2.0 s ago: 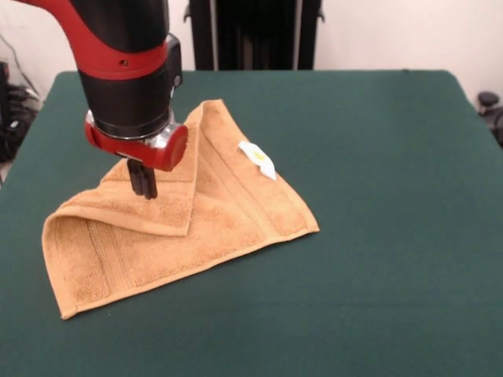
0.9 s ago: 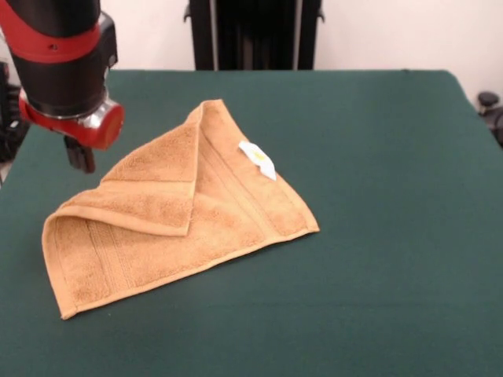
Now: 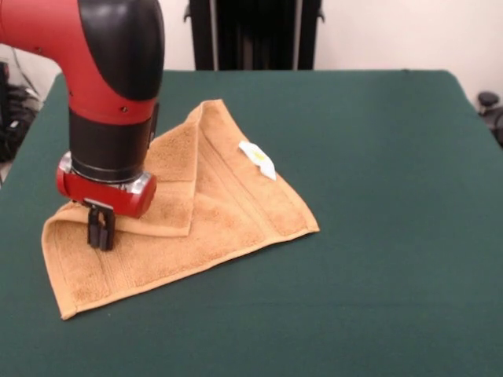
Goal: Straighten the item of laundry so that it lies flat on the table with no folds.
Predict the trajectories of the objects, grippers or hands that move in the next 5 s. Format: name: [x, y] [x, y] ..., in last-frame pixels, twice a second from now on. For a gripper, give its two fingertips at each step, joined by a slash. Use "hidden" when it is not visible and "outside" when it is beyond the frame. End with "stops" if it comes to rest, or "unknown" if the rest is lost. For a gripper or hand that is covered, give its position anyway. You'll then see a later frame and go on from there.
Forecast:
orange towel: [177, 213] [178, 212] [190, 196] [208, 176] [215, 169] [210, 167] [198, 161] [189, 160] stops
gripper: [100, 247]/[100, 247] [104, 246]/[104, 246] [123, 222]/[123, 222] [154, 187]/[154, 187] [165, 174]/[165, 174] [172, 159]/[172, 159] [178, 115]/[178, 115] [169, 93]/[169, 93] [171, 95]/[171, 95] [173, 76]/[173, 76] [177, 31]/[177, 31]

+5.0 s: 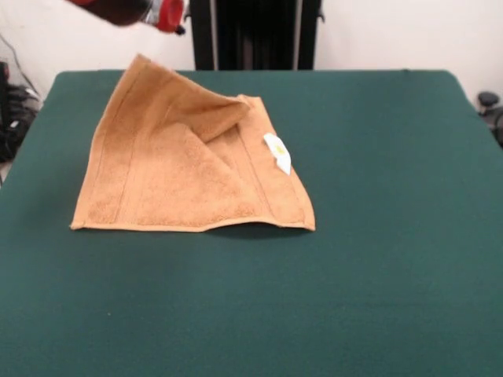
orange towel: [189, 159] [189, 163] [190, 164] [191, 167] [194, 171] stops
gripper: [177, 32]/[177, 32] outside [98, 2]/[98, 2] outside outside [42, 101]/[19, 86] [75, 120]/[61, 108] [97, 131]/[83, 119] [110, 149]/[97, 137] [114, 162]/[101, 150] [118, 165]/[103, 153]

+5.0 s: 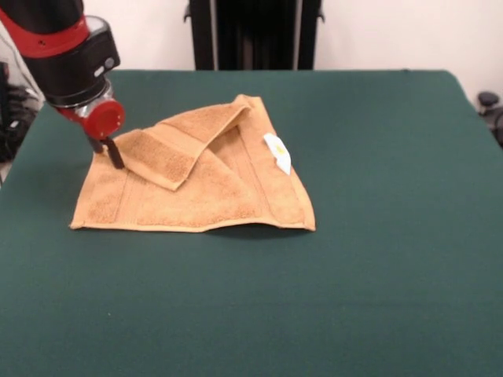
gripper: [118, 165]/[103, 153] [114, 165]/[100, 152] [114, 161]/[100, 148] [126, 143]/[110, 131] [124, 141]/[109, 128] [113, 138]/[99, 125] [107, 140]/[96, 130] [101, 142]/[101, 142] [87, 137]/[87, 137] [82, 143]/[82, 143] [72, 172]/[72, 172]

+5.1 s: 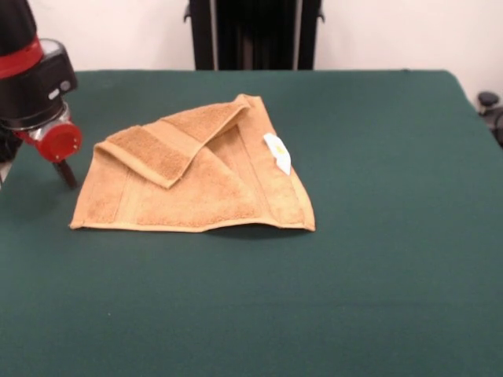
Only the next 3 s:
gripper: [71, 180]/[71, 180] [79, 185]/[79, 185] [104, 178]/[104, 178] [129, 171]/[126, 168] [140, 173]/[130, 162] [145, 171]/[134, 160] [164, 150]/[152, 139]

